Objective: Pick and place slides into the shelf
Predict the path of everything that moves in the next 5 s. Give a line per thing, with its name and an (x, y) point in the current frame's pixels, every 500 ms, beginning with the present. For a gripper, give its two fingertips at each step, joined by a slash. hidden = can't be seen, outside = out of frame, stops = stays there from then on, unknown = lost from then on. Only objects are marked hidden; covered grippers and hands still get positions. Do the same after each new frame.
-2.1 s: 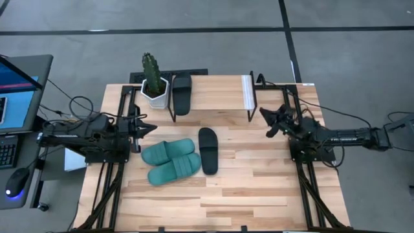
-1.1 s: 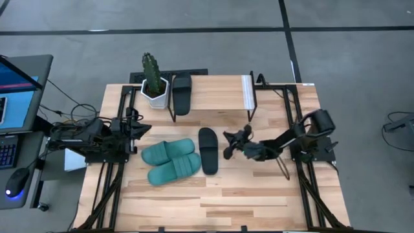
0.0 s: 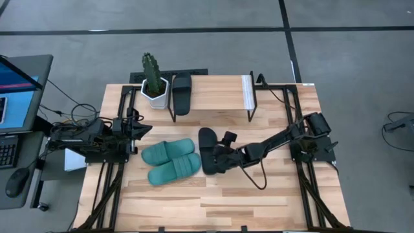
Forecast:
black slide sandal: (208, 151) (208, 150) (208, 151) (208, 136) (209, 99) (207, 91) (206, 86) (208, 90) (206, 89) stops
robot's right gripper: (212, 151)/(215, 142) (212, 141)/(212, 141) (215, 146)/(215, 146) (213, 130)/(213, 130) (210, 90)/(210, 90) (211, 72)/(211, 72) (212, 77)/(212, 77) (208, 80)/(208, 80) (211, 78)/(211, 78) stops

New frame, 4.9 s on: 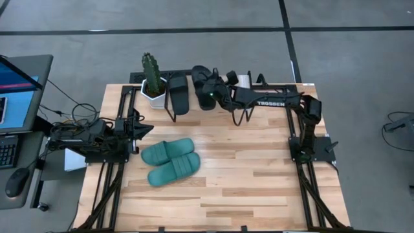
black slide sandal: (204, 88) (201, 92) (196, 92) (194, 94) (192, 96) stops
robot's left gripper: (154, 127)/(154, 127) (154, 126)/(154, 126) (155, 127)/(155, 127) (155, 127)/(155, 127) (155, 127)/(155, 127) (155, 127)/(155, 127) (156, 129)/(156, 129) (153, 127)/(153, 127) (152, 127)/(152, 127) (155, 130)/(155, 130) (158, 137)/(158, 137)
robot's right gripper: (211, 77)/(211, 77) (206, 81)/(206, 81) (200, 79)/(200, 79) (197, 87)/(200, 85) (190, 96)/(198, 89) (188, 97)/(197, 89) (202, 95)/(211, 86) (221, 121)/(224, 114) (216, 157)/(217, 149) (199, 161)/(200, 153) (198, 160)/(199, 154)

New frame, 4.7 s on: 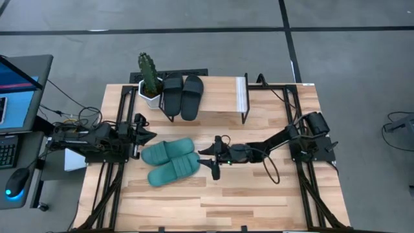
robot's left gripper: (157, 134)/(157, 134) (159, 139)/(159, 139) (163, 145)/(163, 145) (157, 147)/(157, 147) (158, 167)/(158, 167) (159, 164)/(159, 164) (151, 156)/(151, 156) (149, 156)/(149, 156) (150, 157)/(150, 157) (151, 156)/(151, 157) (150, 155)/(149, 161)
robot's right gripper: (197, 160)/(198, 153) (200, 160)/(201, 153) (215, 153)/(217, 146) (231, 147)/(235, 141) (233, 147)/(237, 141) (233, 151)/(236, 146) (235, 153)/(238, 148) stops

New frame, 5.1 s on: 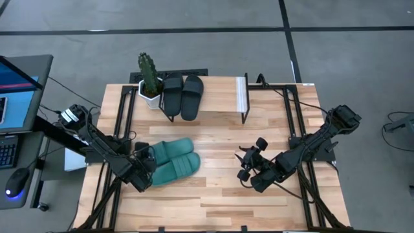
robot's left gripper: (149, 156)/(148, 162) (148, 155)/(147, 160) (146, 156)/(145, 162) (142, 155)/(142, 161) (144, 152)/(142, 157) (148, 153)/(146, 156) (150, 155)/(149, 158) (149, 154)/(149, 154) stops

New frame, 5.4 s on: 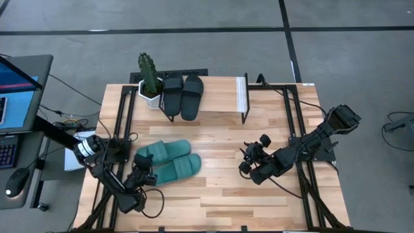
green slide sandal: (164, 151) (171, 158) (180, 158) (184, 167) (187, 177) (186, 186) (183, 190) stops
green slide sandal: (175, 170) (178, 177) stops
robot's left gripper: (152, 154)/(152, 154) (159, 159)/(159, 159) (169, 150)/(169, 150) (173, 150)/(173, 150) (171, 167)/(171, 167) (165, 179)/(165, 179) (164, 182)/(164, 182) stops
robot's right gripper: (240, 148)/(243, 144) (240, 148)/(243, 144) (240, 148)/(243, 144) (235, 151)/(238, 146) (232, 151)/(235, 146) (227, 155)/(229, 149) (211, 163)/(212, 155) (210, 171)/(209, 159) (201, 177)/(199, 166) (184, 187)/(182, 175) (179, 181)/(178, 179)

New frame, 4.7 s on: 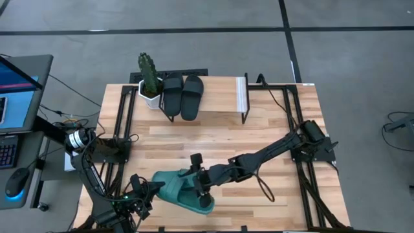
green slide sandal: (184, 192) (184, 191) (186, 189) (188, 185) (190, 184) (201, 150) (212, 117) (220, 89) (217, 87) (212, 87) (212, 87)
robot's left gripper: (165, 183)/(165, 183) (165, 183)/(165, 183) (167, 180)/(167, 180) (171, 169)/(172, 171) (167, 163)/(168, 169) (164, 155)/(166, 159) (166, 137)/(166, 138) stops
robot's right gripper: (181, 189)/(179, 178) (179, 177)/(179, 177) (184, 176)/(184, 176) (184, 173)/(184, 173) (188, 173)/(188, 173) (198, 149)/(198, 149) (216, 100)/(216, 100) (228, 77)/(228, 77) (220, 76)/(220, 76) (215, 76)/(215, 76) (212, 81)/(213, 79)

